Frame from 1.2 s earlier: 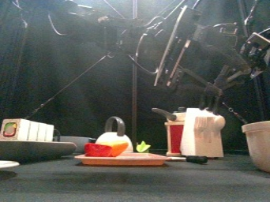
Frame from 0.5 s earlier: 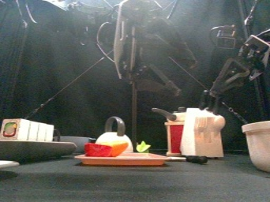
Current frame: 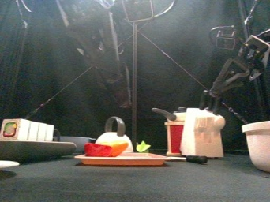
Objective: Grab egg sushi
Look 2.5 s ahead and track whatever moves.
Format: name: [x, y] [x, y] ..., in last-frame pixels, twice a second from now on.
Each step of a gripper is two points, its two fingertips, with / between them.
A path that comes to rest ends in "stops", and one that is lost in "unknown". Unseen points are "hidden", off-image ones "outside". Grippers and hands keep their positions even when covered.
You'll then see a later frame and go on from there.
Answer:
left gripper: [124, 107]/[130, 106] [49, 114]/[48, 106] [6, 118]/[0, 105] outside outside outside

